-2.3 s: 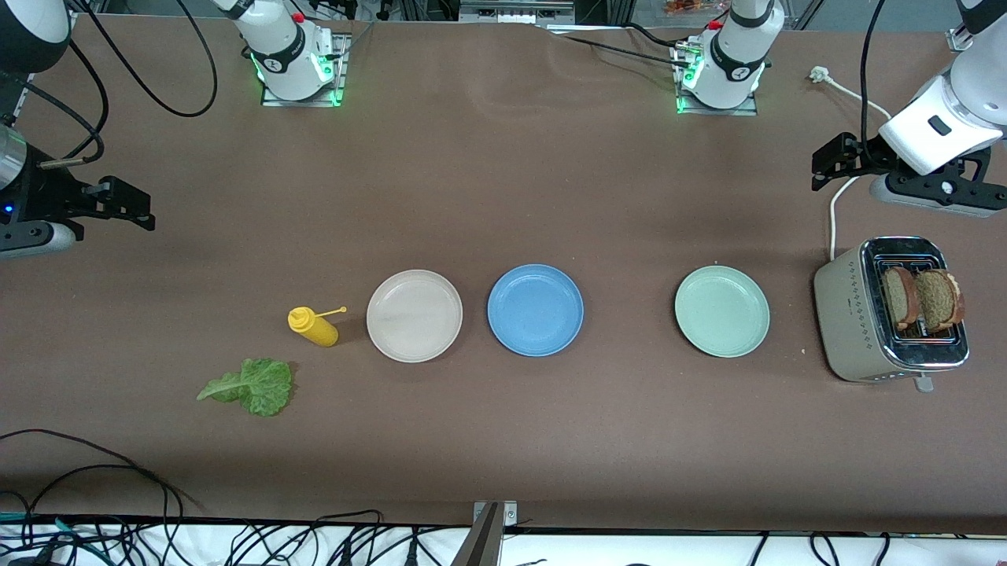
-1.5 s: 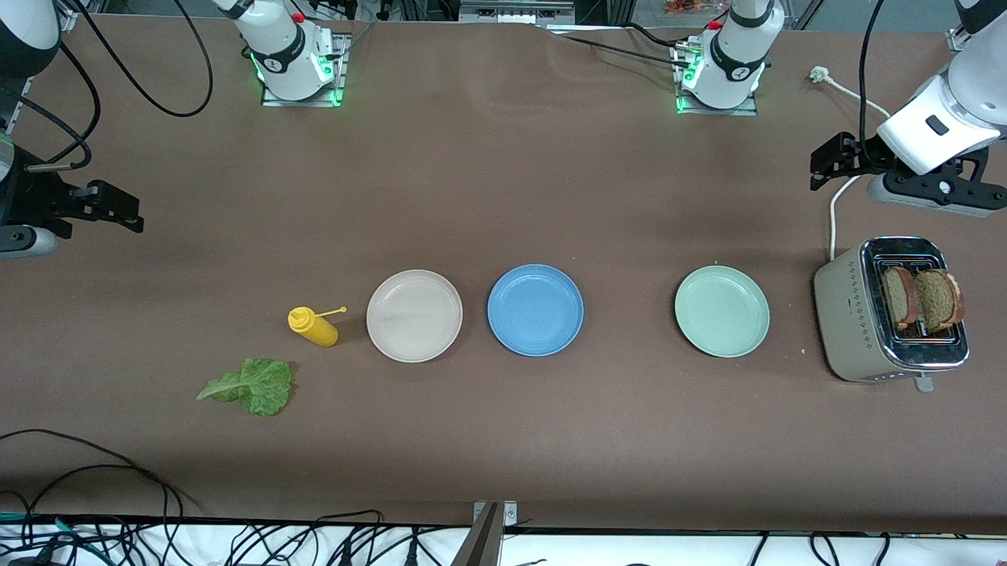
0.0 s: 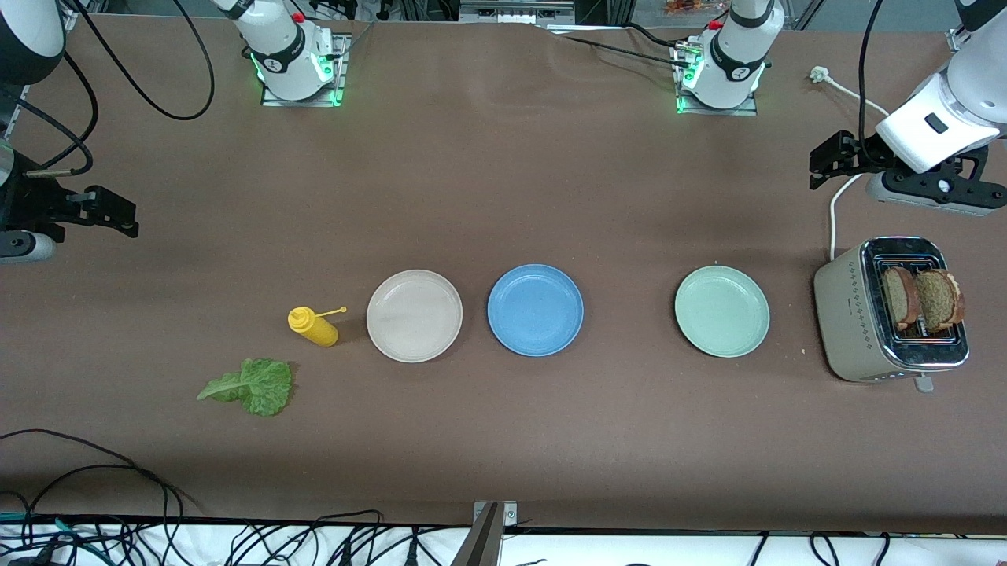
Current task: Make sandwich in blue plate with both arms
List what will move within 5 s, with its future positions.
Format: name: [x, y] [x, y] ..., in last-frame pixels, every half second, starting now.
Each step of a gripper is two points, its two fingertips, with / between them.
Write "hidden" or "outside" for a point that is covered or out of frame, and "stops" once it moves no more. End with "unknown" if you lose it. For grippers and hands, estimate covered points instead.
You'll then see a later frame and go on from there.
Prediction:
robot's left gripper: [814, 183]/[877, 195] [812, 183]/[875, 195] [813, 183]/[876, 195] [813, 183]/[876, 195] [815, 183]/[878, 195] [815, 183]/[878, 195] [815, 182]/[879, 194] [873, 199]/[937, 209] [902, 261]/[959, 267] [890, 296]/[945, 302] [892, 293]/[932, 296]

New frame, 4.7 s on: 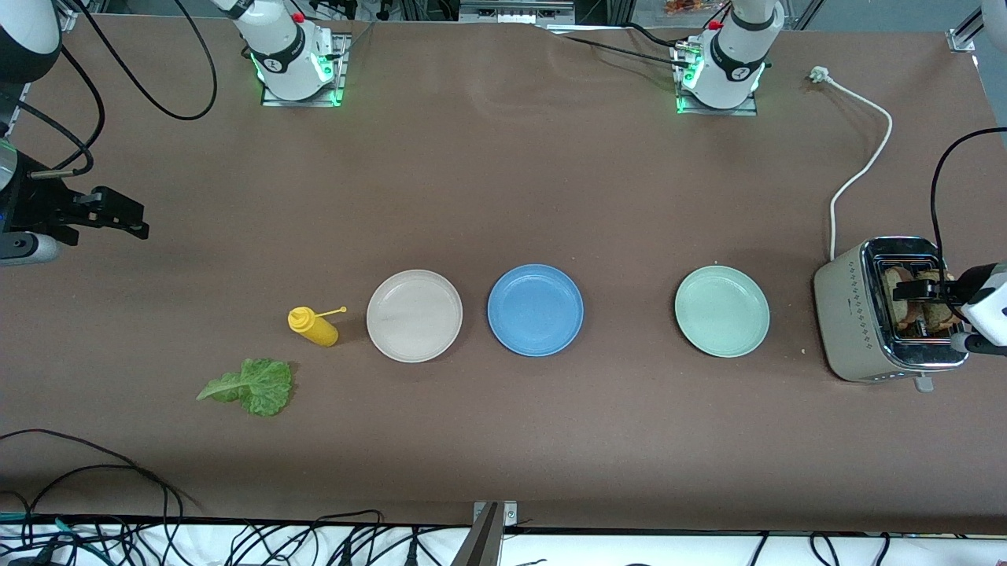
bread slice: [900, 299] [900, 299] [900, 298] [893, 285] [854, 271] [733, 256] [626, 247] [592, 269] [559, 291] [544, 301] [539, 303]
robot's left gripper: [895, 294]/[948, 299] [892, 289]/[919, 291] [896, 286]/[902, 286] [905, 278]/[910, 279] [872, 236]/[878, 237] [738, 224]/[743, 226] [635, 234]/[638, 236] [583, 267]/[585, 268] [574, 287]/[574, 288] [568, 292]/[568, 293] [562, 291]/[565, 298]

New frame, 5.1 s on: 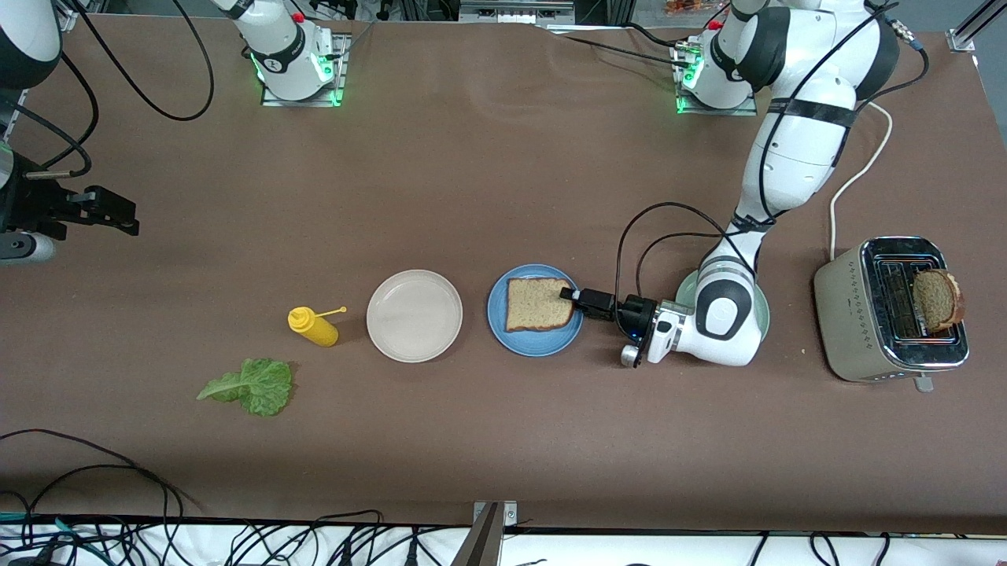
bread slice: [538, 303] [552, 308] [558, 310] stops
robot's left gripper: [561, 291]/[565, 298] [574, 288]/[584, 304] [580, 285]/[594, 302] [585, 287]/[603, 305] [610, 290]/[637, 312] [662, 267]/[706, 292] [729, 214]/[784, 240] [814, 227]/[876, 245] [808, 211]/[868, 225] [803, 199]/[862, 212] [801, 196]/[861, 210]
robot's right gripper: [66, 233]/[133, 229] [88, 256]/[150, 252] [110, 287]/[168, 283] [131, 319]/[185, 310] [142, 341]/[195, 330] [174, 360]/[221, 351] [200, 372]/[243, 363] [208, 378]/[251, 369] [218, 387]/[261, 377] [229, 389]/[253, 382] [237, 389]/[241, 388]

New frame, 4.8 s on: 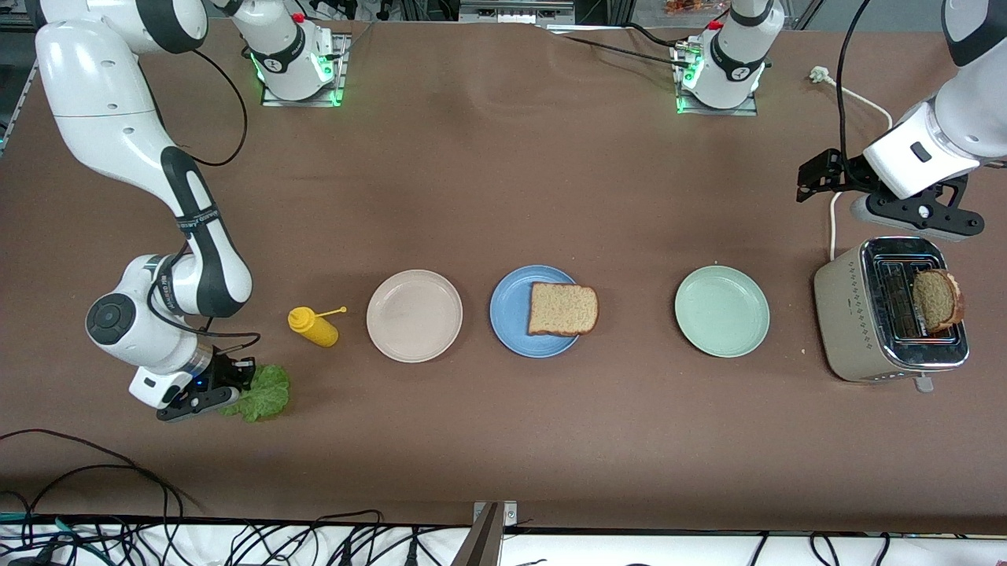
green lettuce leaf: [253, 393] [250, 392] [237, 371] [225, 342] [246, 322] [310, 325] [367, 325] [429, 321] [492, 318] [543, 309] [566, 299]
robot's left gripper: [801, 196]/[860, 210] [806, 197]/[866, 210] [808, 200]/[870, 208] [813, 190]/[875, 199] stops
robot's right gripper: [237, 388]/[245, 386] [230, 385]/[232, 384] [210, 366]/[212, 365] [197, 337]/[200, 336] [208, 311]/[211, 311] [293, 310]/[295, 310] [341, 313]/[343, 313] [414, 298]/[416, 298] [481, 298]/[484, 299] [533, 287]/[535, 289] [557, 279]/[559, 280]

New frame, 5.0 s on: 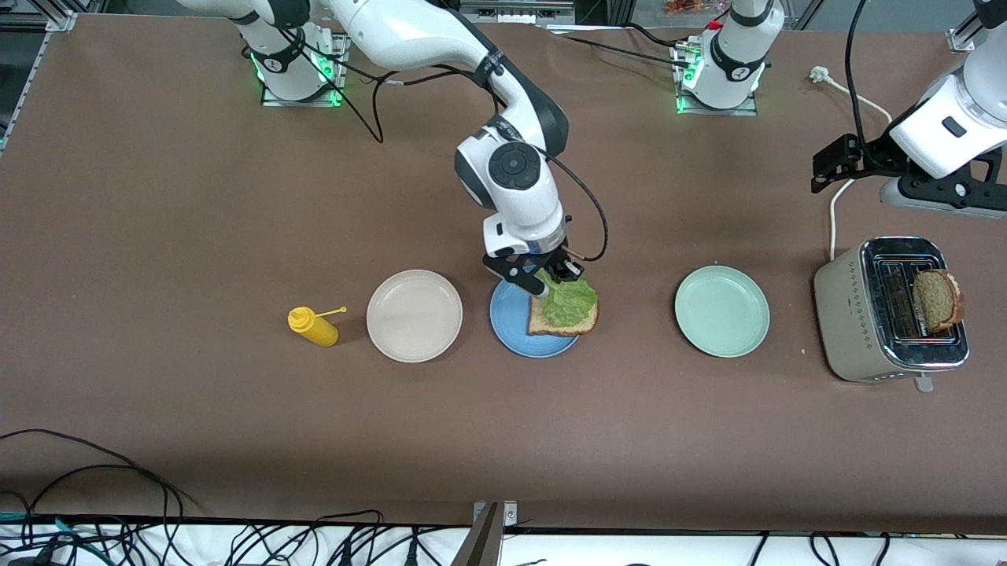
robot's right gripper: [556, 279]/[558, 280] [544, 288]/[546, 289] [536, 290]/[546, 295] [519, 287]/[555, 305] [454, 300]/[499, 314] [370, 305]/[421, 299] [270, 317]/[320, 291] [214, 297]/[265, 265] [207, 283]/[241, 237] [205, 299]/[227, 251] [218, 324]/[231, 276]

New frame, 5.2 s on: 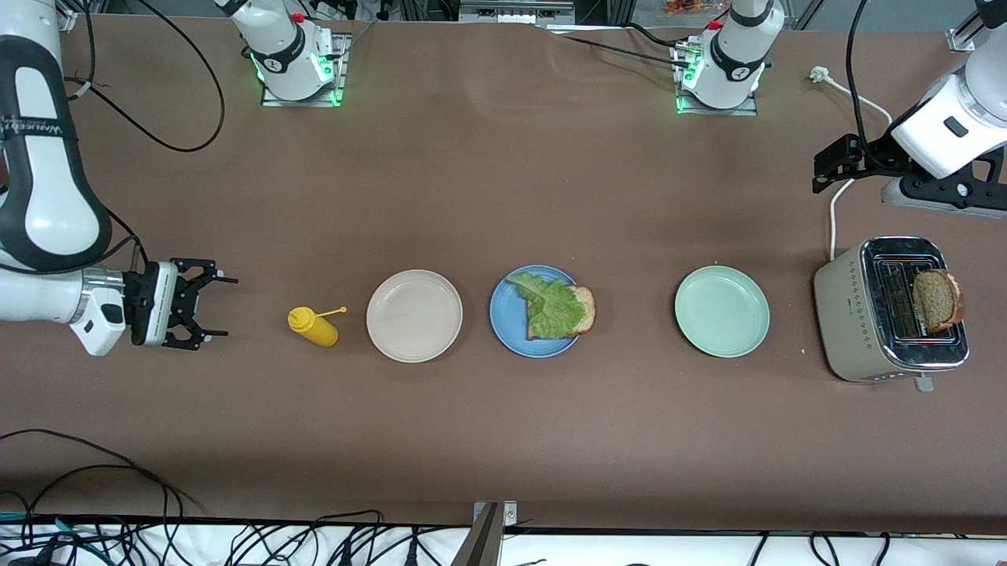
yellow mustard bottle: [313, 325] [313, 325] [313, 325] [313, 325] [313, 325] [313, 325] [316, 331] [315, 345] [323, 352] [343, 346] [390, 322]
robot's right gripper: [225, 331]/[234, 283] [240, 343]/[246, 296] [266, 346]/[270, 303] [289, 343]/[292, 303] [306, 346]/[310, 306] [316, 351]/[321, 313] [326, 347]/[329, 328] [321, 358]/[324, 341] [315, 351]/[317, 339] [324, 341]/[329, 330] [360, 310]/[367, 299]

